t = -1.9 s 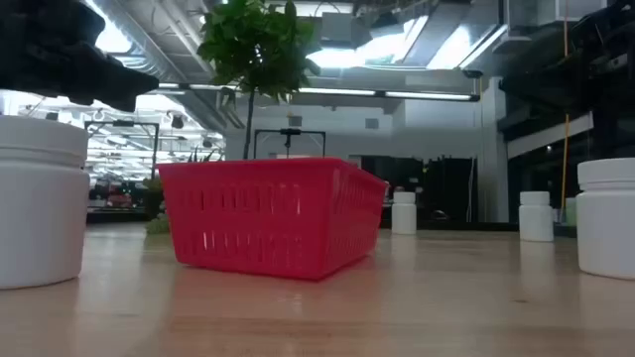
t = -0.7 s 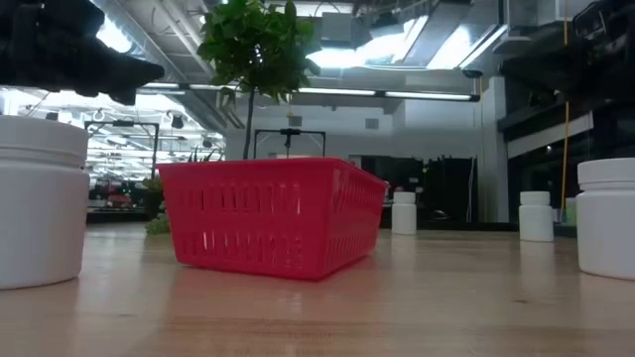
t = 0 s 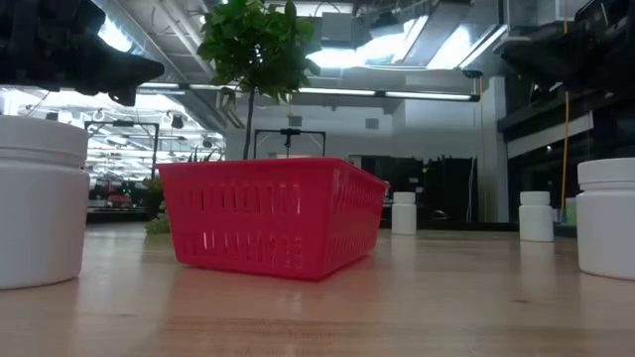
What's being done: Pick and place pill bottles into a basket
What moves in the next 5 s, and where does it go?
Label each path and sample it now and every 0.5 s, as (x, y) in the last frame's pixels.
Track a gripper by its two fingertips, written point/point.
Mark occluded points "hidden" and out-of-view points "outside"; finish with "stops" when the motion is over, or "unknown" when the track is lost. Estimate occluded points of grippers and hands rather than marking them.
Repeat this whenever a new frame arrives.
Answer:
robot's left gripper: (161, 68)/(161, 68) (161, 70)/(161, 70) (158, 91)/(158, 90) (158, 91)/(158, 91) (160, 91)/(160, 91) (158, 91)/(158, 91) (158, 91)/(158, 91) (158, 91)/(158, 91) (153, 89)/(152, 89) (151, 95)/(151, 95) (152, 105)/(152, 105)
robot's right gripper: (504, 48)/(504, 48) (505, 41)/(505, 41) (503, 47)/(503, 47) (502, 49)/(502, 49) (496, 34)/(495, 35) (496, 73)/(497, 75) (540, 111)/(551, 116) (528, 150)/(539, 151) (516, 168)/(528, 166) (530, 189)/(543, 186) (519, 188)/(535, 187)

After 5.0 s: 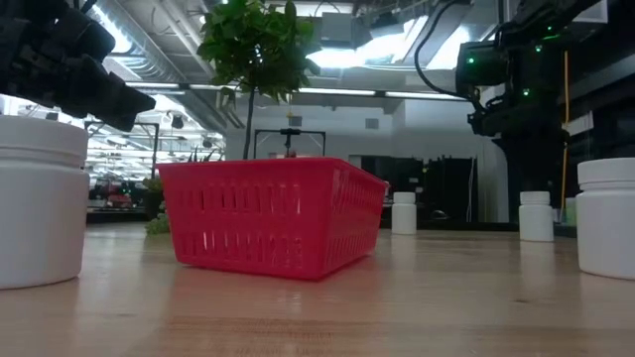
white pill bottle: (536, 216) (536, 216) (536, 216) (536, 216) (520, 202) (481, 167) (431, 101) (372, 102) (339, 130) (316, 120) (304, 147)
robot's right gripper: (519, 188)/(535, 187) (526, 195)/(543, 192) (525, 211)/(544, 209) (527, 211)/(542, 210) (531, 210)/(540, 209) (478, 162)/(485, 165) (439, 78)/(440, 90) (358, 65)/(354, 78) (345, 128)/(341, 134) (321, 105)/(317, 116) (305, 125)/(302, 133)

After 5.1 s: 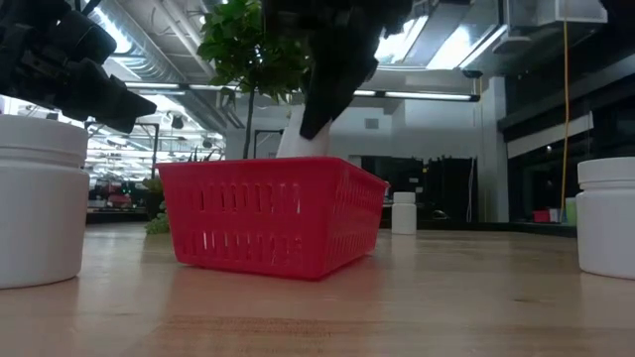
white pill bottle: (303, 155) (297, 195) (296, 210) (296, 215) stops
robot's left gripper: (153, 109)/(152, 109) (153, 109)/(152, 109) (153, 109)/(152, 108) (152, 109)/(152, 108) (152, 109)/(152, 108) (153, 106)/(152, 105) outside outside outside (119, 12)/(118, 10) (156, 70)/(156, 70)
robot's right gripper: (305, 138)/(303, 146) (301, 177)/(299, 181) (303, 184)/(300, 189) (296, 182)/(295, 188) (292, 129)/(293, 142) (378, 138)/(375, 136) outside outside (415, 27)/(419, 43) (395, 118)/(408, 122) (382, 132)/(397, 136)

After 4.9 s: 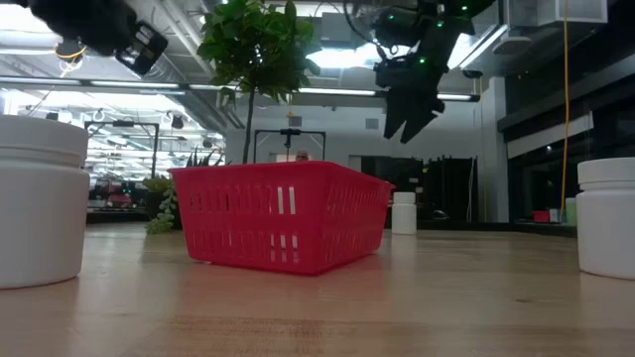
robot's left gripper: (130, 50)/(130, 50) (164, 34)/(164, 34) (142, 55)/(141, 55) (149, 82)/(149, 82) stops
robot's right gripper: (386, 134)/(401, 138) (379, 128)/(393, 133) (381, 129)/(394, 133) (386, 144)/(402, 149) (392, 177)/(408, 176) (397, 183)/(413, 182) (392, 182)/(409, 181) (392, 210)/(408, 207) (392, 211)/(407, 208) (402, 207)/(412, 205) (402, 205)/(409, 204)

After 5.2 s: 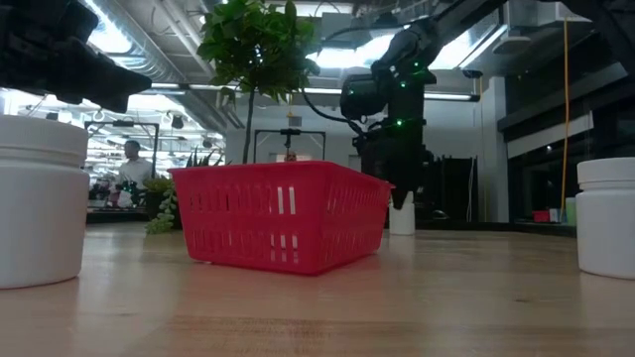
white pill bottle: (296, 215) (296, 215) (296, 215) (296, 215) (296, 215) (296, 215) (296, 215) (296, 215) (302, 216) (312, 216) (314, 216)
white pill bottle: (402, 213) (385, 171) (372, 111) (350, 93) (339, 92) (342, 116) (346, 140) (356, 162) (363, 182) (363, 200) (361, 205)
red plastic basket: (281, 215) (281, 215) (281, 215) (281, 215) (281, 215) (281, 215) (281, 215) (281, 215) (288, 216) (298, 216) (300, 216)
robot's right gripper: (400, 205)/(405, 203) (384, 159)/(388, 159) (379, 94)/(376, 101) (355, 51)/(350, 60) (359, 89)/(353, 96) (362, 104)/(357, 110) (356, 126)/(351, 129) (360, 134)/(355, 138) (371, 173)/(365, 174) (373, 183)/(366, 184) (371, 183)/(364, 184)

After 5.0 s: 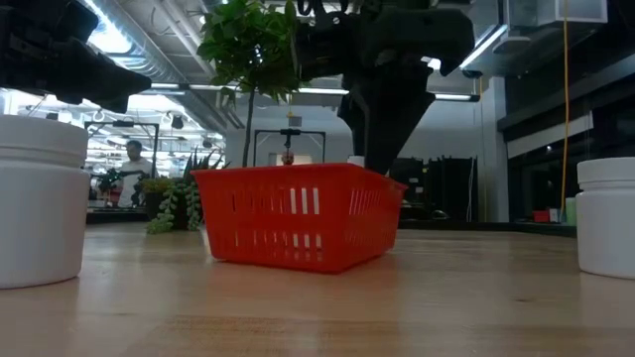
robot's right gripper: (371, 183)/(364, 184) (367, 181)/(357, 183) (368, 181)/(358, 183) (348, 108)/(345, 120) (502, 86)/(482, 96) (596, 45)/(532, 63) (549, 44)/(501, 64) (573, 121)/(541, 119) (588, 20)/(559, 38) (584, 97)/(558, 113) (597, 97)/(569, 123)

